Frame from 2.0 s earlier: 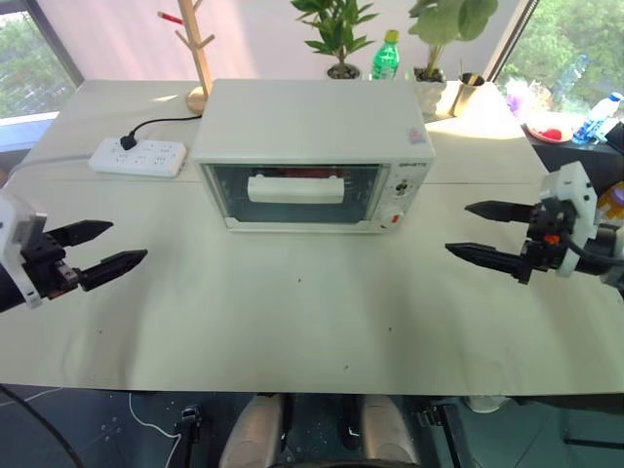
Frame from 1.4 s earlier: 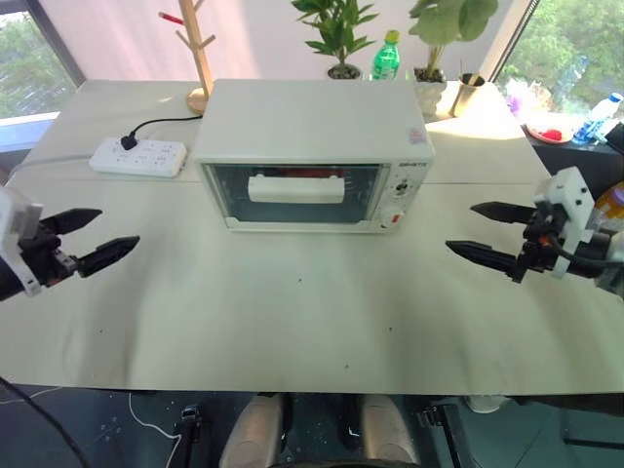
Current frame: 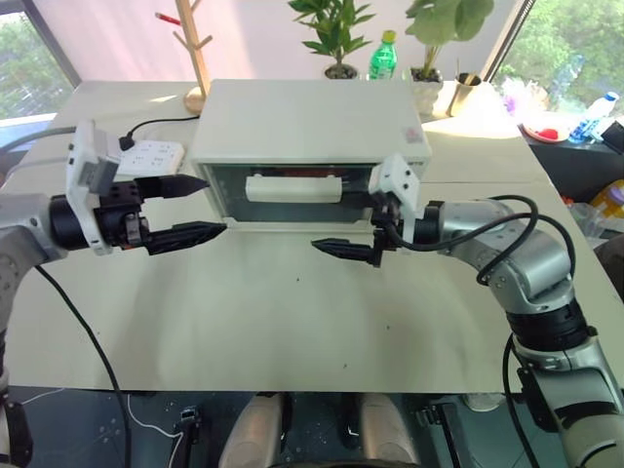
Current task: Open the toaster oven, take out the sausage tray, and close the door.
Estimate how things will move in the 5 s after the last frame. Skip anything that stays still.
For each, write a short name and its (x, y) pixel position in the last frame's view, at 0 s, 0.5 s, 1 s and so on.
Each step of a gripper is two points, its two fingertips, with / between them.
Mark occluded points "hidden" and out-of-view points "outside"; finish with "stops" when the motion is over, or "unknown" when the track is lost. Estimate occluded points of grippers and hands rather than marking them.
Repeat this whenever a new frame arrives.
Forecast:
glass oven door with white handle: (296, 194) (294, 207) (293, 223) (293, 237) (294, 253) (294, 269) (293, 269) stops
white toaster oven: (312, 153) (312, 153) (312, 153) (312, 153) (312, 153) (312, 153) (308, 153) (303, 154) (300, 154) stops
red sausage: (308, 170) (308, 170) (308, 170) (308, 170) (308, 170) (308, 170) (305, 170) (301, 170) (298, 169) (295, 164) (294, 164)
red sausage: (315, 174) (315, 174) (315, 174) (315, 174) (315, 174) (315, 174) (311, 174) (307, 174) (304, 172) (302, 167) (302, 167)
left gripper: (210, 184)/(227, 226) (220, 184)/(232, 219) (236, 186)/(238, 212) (245, 200)/(248, 222) (248, 223)/(253, 245) (251, 247)/(257, 267) (242, 229)/(252, 253) (230, 208)/(243, 237) (227, 195)/(241, 229) (234, 192)/(247, 225) (237, 189)/(249, 222)
right gripper: (317, 195)/(311, 243) (317, 213)/(310, 261) (318, 234)/(312, 284) (333, 240)/(326, 289) (372, 233)/(358, 279) (410, 225)/(390, 269) (367, 203)/(353, 242) (322, 186)/(317, 218) (290, 174)/(291, 199) (289, 176)/(290, 188) (290, 180)/(291, 185)

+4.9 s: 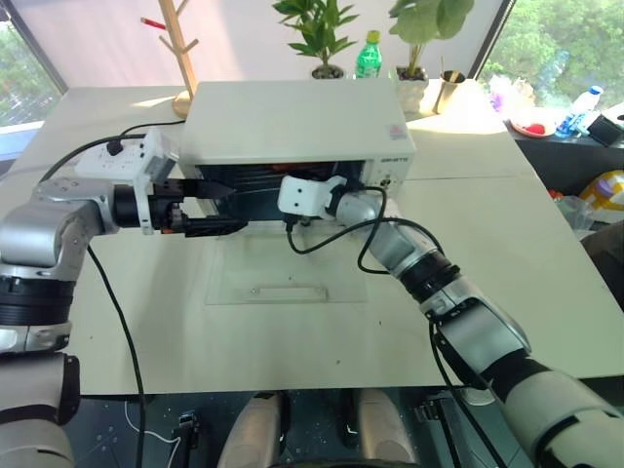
metal baking tray: (283, 171) (285, 177) (291, 189) (300, 211) (306, 229) (312, 249) (312, 266) (303, 273) (305, 269) (308, 266) (301, 265)
white toaster oven: (297, 154) (301, 152) (305, 150) (311, 149) (309, 149) (304, 149) (301, 149) (306, 149) stops
red sausage: hidden (276, 167) (280, 178) (285, 200) (290, 217) (293, 233) (293, 247) (284, 254) (287, 250) (290, 250) (285, 254)
red sausage: (294, 163) (294, 169) (297, 182) (303, 204) (309, 220) (315, 235) (315, 248) (307, 253) (309, 249) (313, 249) (309, 259)
red sausage: (301, 166) (305, 174) (310, 189) (318, 210) (326, 224) (334, 238) (339, 249) (331, 254) (333, 251) (336, 251) (333, 264)
left gripper: (236, 190)/(249, 224) (239, 184)/(249, 214) (245, 182)/(254, 210) (245, 180)/(255, 210) (234, 190)/(243, 215) (216, 207)/(224, 225) (205, 239)/(210, 248) (256, 281)/(248, 286) (282, 292)/(272, 295) (285, 287)/(277, 292) (281, 286)/(276, 291)
right gripper: (290, 178)/(291, 183) (290, 185)/(291, 191) (294, 200)/(295, 206) (302, 224)/(304, 231) (312, 241)/(315, 248) (323, 256)/(326, 265) (329, 270)/(333, 278) (323, 274)/(327, 282) (324, 271)/(328, 280) (326, 271)/(330, 281) (334, 253)/(331, 306)

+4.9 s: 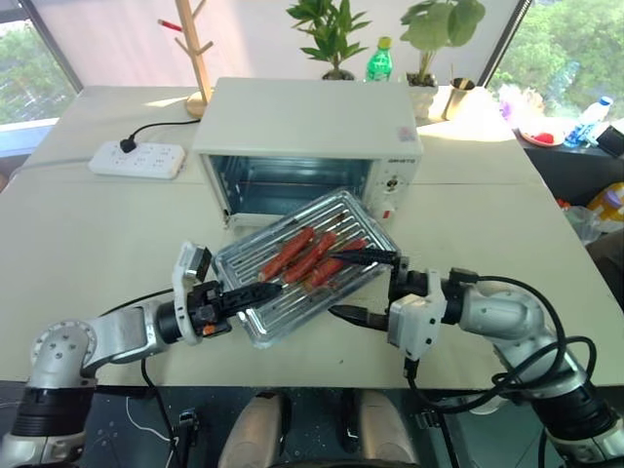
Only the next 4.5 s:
glass oven door with white handle: (292, 261) (292, 261) (293, 262) (293, 262) (293, 261) (295, 228) (297, 185) (297, 185) (297, 185) (292, 186)
metal baking tray: (304, 266) (288, 260) (237, 282) (176, 300) (99, 313) (87, 314) (132, 309) (225, 295) (288, 292) (301, 293)
red sausage: (287, 254) (280, 256) (235, 279) (175, 301) (101, 318) (94, 318) (142, 311) (226, 294) (287, 291) (306, 292)
red sausage: (309, 257) (311, 264) (270, 278) (215, 289) (139, 299) (128, 302) (174, 299) (252, 297) (302, 303) (312, 308)
red sausage: (334, 263) (328, 266) (287, 275) (233, 280) (160, 286) (149, 289) (194, 291) (271, 296) (326, 311) (337, 318)
left gripper: (283, 287)/(278, 292) (274, 282)/(270, 288) (234, 305)/(232, 313) (181, 328)/(180, 336) (105, 347)/(106, 355) (91, 348)/(92, 355) (135, 335)/(135, 343) (210, 311)/(208, 317) (262, 297)/(257, 301) (267, 289)/(260, 292)
right gripper: (329, 254)/(328, 309) (354, 245)/(345, 293) (378, 237)/(366, 277) (379, 247)/(369, 282) (363, 251)/(354, 283) (360, 243)/(349, 276) (371, 239)/(359, 275) (400, 258)/(387, 297) (424, 271)/(405, 309) (431, 269)/(408, 305)

